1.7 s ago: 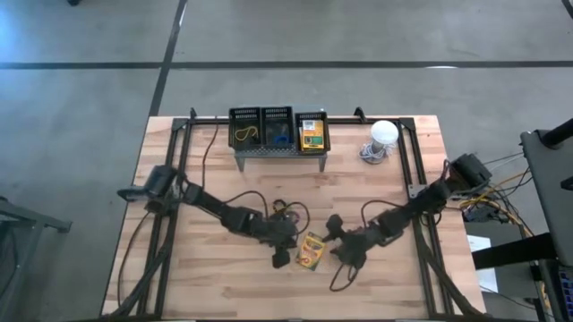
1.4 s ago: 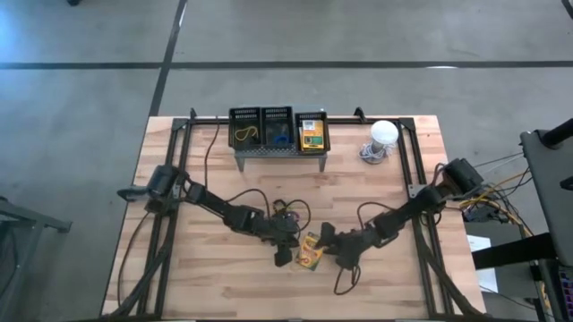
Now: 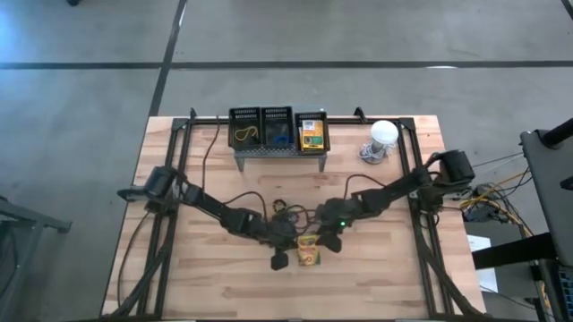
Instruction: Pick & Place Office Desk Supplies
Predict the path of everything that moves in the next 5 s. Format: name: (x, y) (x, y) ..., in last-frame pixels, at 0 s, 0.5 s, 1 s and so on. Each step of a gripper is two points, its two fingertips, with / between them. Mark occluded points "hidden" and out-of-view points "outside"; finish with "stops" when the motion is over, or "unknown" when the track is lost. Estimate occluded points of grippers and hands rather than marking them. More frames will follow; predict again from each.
yellow crayon box: (309, 250) (308, 252) (304, 256) (304, 256) (304, 256) (303, 254) (302, 246) (300, 248) (300, 247) (299, 246) (299, 240)
robot's left gripper: (297, 247)/(297, 247) (298, 247)/(298, 247) (300, 234)/(300, 234) (288, 256)/(288, 257) (288, 267)/(288, 267) (288, 267)/(288, 268) (293, 259)/(293, 259) (288, 268)/(288, 269) (283, 251)/(283, 251) (282, 244)/(282, 244) (283, 238)/(283, 239)
robot's right gripper: (316, 246)/(317, 237) (308, 247)/(309, 239) (310, 248)/(311, 239) (318, 244)/(319, 234) (318, 248)/(318, 238) (320, 253)/(319, 243) (322, 251)/(316, 240) (323, 255)/(318, 243) (318, 253)/(316, 241) (310, 257)/(309, 245) (304, 249)/(306, 239)

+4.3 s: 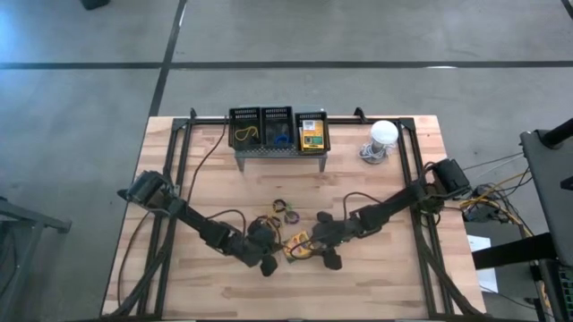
yellow crayon box: (298, 247) (300, 244) (297, 233) (300, 227) (305, 227) (308, 228) (310, 229) (316, 233) (321, 236) (314, 236) (308, 236)
robot's left gripper: (282, 246)/(282, 246) (283, 240)/(283, 240) (284, 239)/(284, 239) (283, 238)/(283, 239) (280, 229)/(283, 239) (284, 226)/(287, 238) (289, 229)/(292, 241) (282, 234)/(283, 246) (285, 236)/(286, 250) (290, 224)/(295, 242) (303, 233)/(305, 242)
robot's right gripper: (312, 256)/(310, 244) (308, 254)/(309, 244) (301, 242)/(303, 236) (303, 237)/(303, 236) (309, 234)/(309, 232) (311, 233)/(311, 232) (313, 234)/(313, 232) (317, 236)/(317, 235) (318, 238)/(318, 236) (318, 238)/(317, 236) (313, 238)/(313, 236)

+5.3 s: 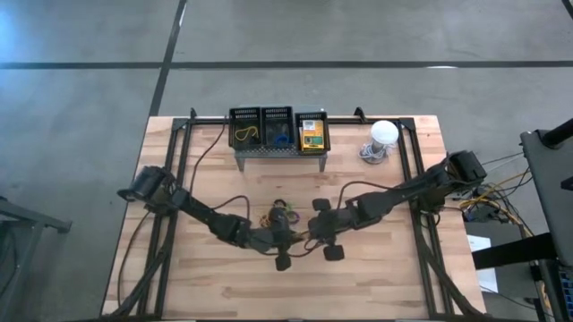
yellow crayon box: (304, 236) (297, 228) (290, 225) (292, 227) (293, 228) (292, 228) (292, 228) (321, 199) (333, 157) (327, 133) (315, 136)
robot's left gripper: (304, 236)/(304, 238) (288, 229)/(289, 231) (290, 231)/(290, 233) (292, 232)/(292, 235) (292, 233)/(292, 236) (291, 232)/(291, 234) (289, 224)/(291, 239) (281, 221)/(285, 237) stops
robot's right gripper: (310, 238)/(309, 235) (316, 231)/(317, 219) (307, 231)/(305, 218) (301, 237)/(298, 223) (300, 237)/(297, 223) (295, 234)/(294, 228) (301, 227)/(301, 226) (315, 201)/(315, 200) (325, 157)/(325, 156) (325, 128)/(325, 127) (312, 126)/(313, 125)

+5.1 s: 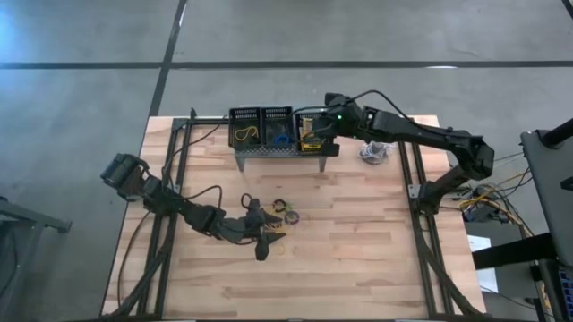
robot's left gripper: (282, 220)/(286, 234) (282, 220)/(286, 234) (282, 220)/(285, 234) (279, 221)/(283, 234) (273, 233)/(278, 245) (275, 230)/(279, 242) (276, 220)/(283, 234) (260, 220)/(268, 230) (259, 233)/(264, 242) (264, 233)/(269, 243) (266, 241)/(267, 245)
robot's right gripper: (313, 125)/(313, 124) (314, 135)/(315, 124) (307, 149)/(307, 137) (300, 216)/(296, 204) (312, 235)/(310, 225) (310, 238)/(308, 229) (315, 214)/(315, 205) (315, 213)/(314, 205) (311, 213)/(311, 205) (308, 216)/(308, 208) (308, 216)/(308, 208)

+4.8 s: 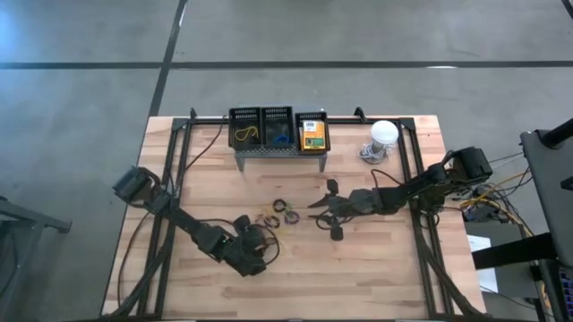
dark elastic band: (262, 246) (273, 241) hidden hidden hidden hidden (242, 135) stops
yellow rubber band: (284, 210) (284, 210) (284, 210) (284, 210) (284, 210) (284, 210) (284, 210) (292, 209) (303, 201) (296, 188) (277, 174)
robot's left gripper: (265, 236)/(268, 246) (271, 244)/(271, 244) (255, 151)/(255, 151) (243, 130)/(248, 134) (238, 130)/(247, 137) (256, 184)/(262, 196) (256, 210)/(263, 220) stops
robot's right gripper: (308, 216)/(308, 208) (308, 216)/(308, 209) (309, 215)/(308, 209) (305, 212)/(305, 206) (304, 210)/(304, 204) (304, 220)/(303, 212) (302, 224)/(302, 215) (304, 215)/(304, 215) (307, 198)/(307, 198) (309, 192)/(309, 192) (286, 174)/(286, 174)

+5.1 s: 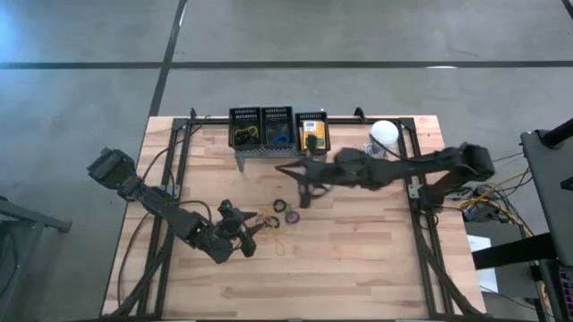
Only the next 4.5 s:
yellow rubber band: (273, 172) (245, 142) (242, 136) (245, 137) (250, 133) stops
robot's left gripper: (258, 214)/(264, 224) (258, 214)/(264, 223) (258, 214)/(264, 223) (258, 214)/(264, 223) (258, 214)/(264, 223) (259, 214)/(265, 223) (258, 207)/(265, 217) (272, 196)/(278, 205) (275, 210)/(276, 222) (253, 214)/(258, 222)
robot's right gripper: (277, 167)/(277, 167) (241, 122)/(241, 122) (243, 126)/(243, 126) (248, 127)/(248, 127) (249, 125)/(249, 118) (280, 167)/(280, 164) (314, 199)/(314, 198) (310, 207)/(310, 205) (306, 211)/(306, 207) (297, 211)/(298, 203)

